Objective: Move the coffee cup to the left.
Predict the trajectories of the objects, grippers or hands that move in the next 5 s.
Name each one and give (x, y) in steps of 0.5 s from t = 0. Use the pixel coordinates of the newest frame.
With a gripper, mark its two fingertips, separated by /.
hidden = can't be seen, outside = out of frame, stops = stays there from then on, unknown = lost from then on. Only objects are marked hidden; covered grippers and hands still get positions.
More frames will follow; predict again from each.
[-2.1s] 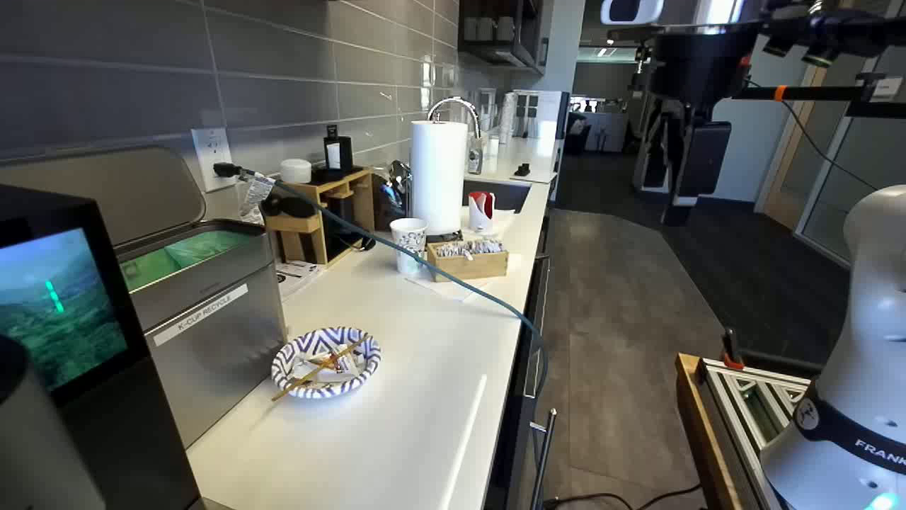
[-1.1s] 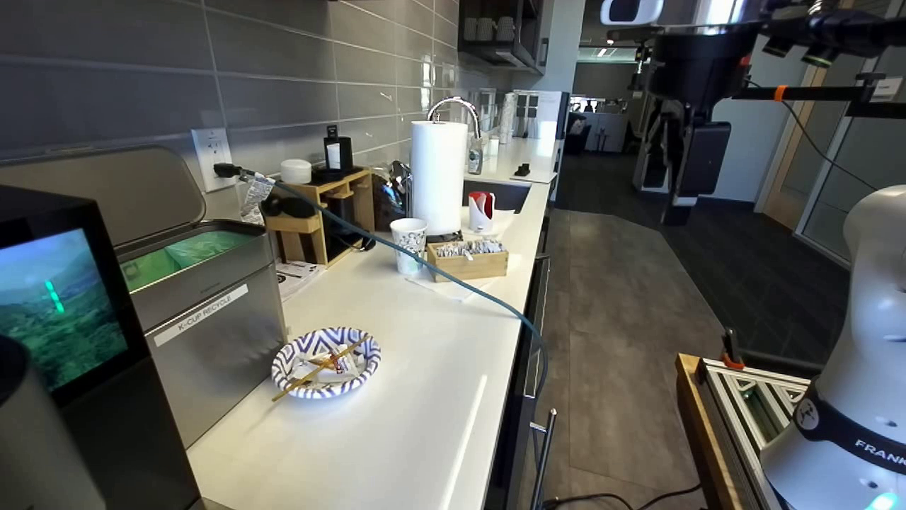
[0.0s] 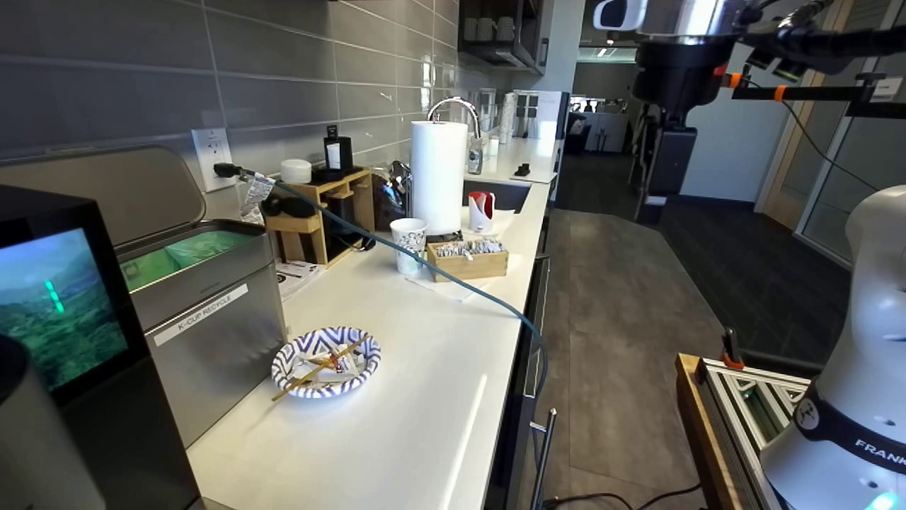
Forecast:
gripper: (634, 187)/(642, 221) (561, 199)/(535, 220) (522, 188)/(488, 204) (524, 197)/(485, 211) (487, 224)/(444, 229) (461, 205)/(422, 203) (459, 206)/(420, 205) (459, 217)/(422, 215) (450, 231)/(423, 228) (435, 235)/(430, 234) (428, 232)/(427, 232)

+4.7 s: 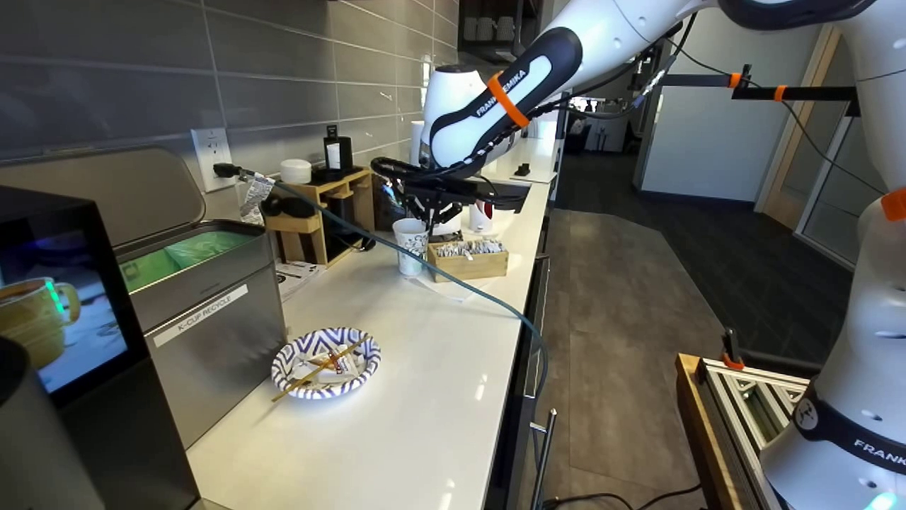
patterned paper coffee cup: (411, 246) (403, 228) (407, 184) (424, 184) (438, 210) (426, 228) (389, 240) (345, 253) (312, 254) (314, 236) (326, 250)
gripper: (430, 233)/(429, 233) (424, 221)/(423, 221) (429, 171)/(427, 171) (444, 146)/(443, 146) (460, 191)/(459, 191) (458, 195)/(456, 195) (403, 210)/(401, 210) (370, 233)/(369, 234) (324, 227)/(323, 227) (338, 208)/(336, 208) (346, 228)/(344, 229)

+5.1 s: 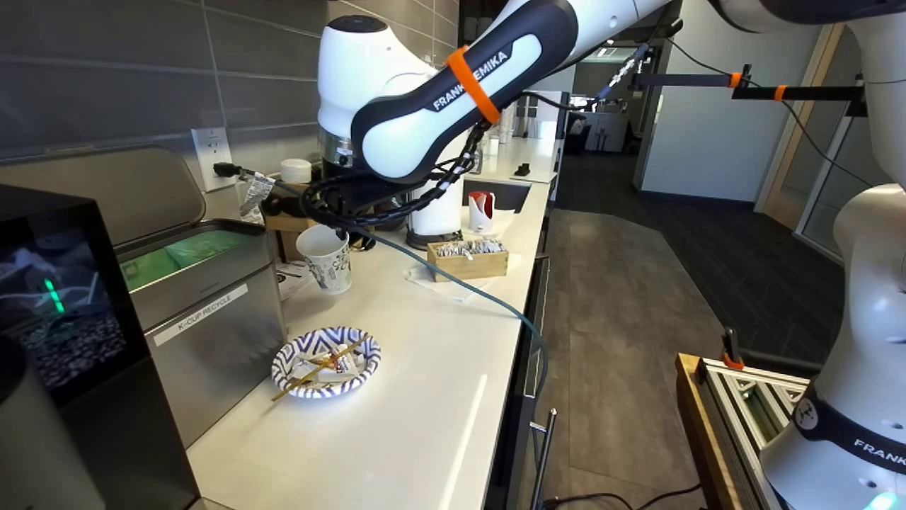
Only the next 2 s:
gripper: (344, 235)/(343, 236) (341, 247)/(339, 248) (346, 246)/(327, 250) (360, 216)/(316, 225) (375, 169)/(335, 176)

